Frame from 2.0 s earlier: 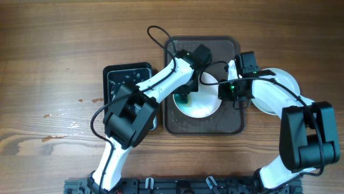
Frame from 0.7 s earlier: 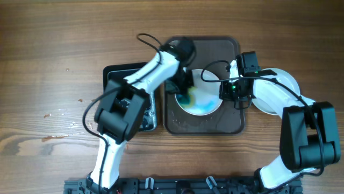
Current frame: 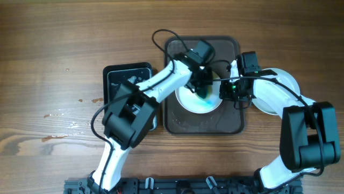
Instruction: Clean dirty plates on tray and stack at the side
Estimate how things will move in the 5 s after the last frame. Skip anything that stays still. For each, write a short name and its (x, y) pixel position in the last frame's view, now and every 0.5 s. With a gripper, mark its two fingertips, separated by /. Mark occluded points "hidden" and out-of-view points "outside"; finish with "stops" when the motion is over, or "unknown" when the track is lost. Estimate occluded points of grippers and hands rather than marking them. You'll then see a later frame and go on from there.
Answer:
white plate: (199, 90) (199, 95) (198, 95) (195, 92) (189, 88) (184, 83) (165, 78) (144, 73) (140, 77) (141, 81) (140, 82)
green and yellow sponge: (204, 89) (200, 99) (182, 99) (164, 95) (147, 100) (131, 105) (127, 106) stops
left gripper: (198, 90)/(209, 89) (194, 98)/(205, 96) (176, 97)/(188, 95) (157, 86)/(169, 87) (140, 73)/(151, 82) (124, 61)/(133, 77) (101, 61)/(115, 79) (78, 65)/(98, 82) (73, 65)/(95, 83) stops
right gripper: (219, 89)/(221, 92) (219, 91)/(221, 93) (218, 91)/(220, 93) (215, 88)/(217, 91) (211, 82)/(213, 84) (207, 75)/(209, 78) (185, 76)/(189, 79) (160, 79)/(164, 82) (154, 89)/(158, 90) (153, 94)/(158, 94) (153, 94)/(157, 94)

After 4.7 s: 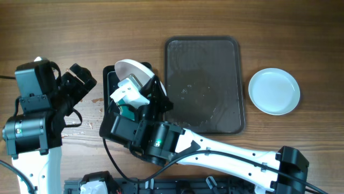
white plate: (140, 82) (140, 81) (183, 55) (253, 68) (277, 90) stops
left gripper: (73, 65)/(95, 83) (73, 65)/(95, 83) (73, 65)/(95, 83) (73, 65)/(95, 83) (73, 65)/(95, 83) (73, 65)/(95, 83) (73, 65)/(95, 83) (73, 65)/(95, 83) (73, 65)/(95, 83) (70, 73)/(97, 69) (83, 91)/(110, 85)
right gripper: (152, 95)/(157, 95) (153, 93)/(158, 93) (204, 62)/(208, 64) (274, 75)/(276, 78) (285, 86)/(290, 95) (264, 90)/(283, 92) (245, 104)/(278, 92) (230, 108)/(261, 94) (226, 109)/(255, 95) stops

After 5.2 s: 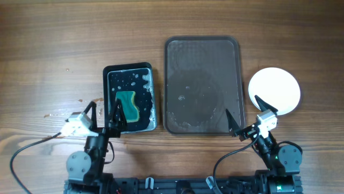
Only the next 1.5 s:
left gripper: (92, 101)/(119, 100) (99, 105)/(124, 101) stops

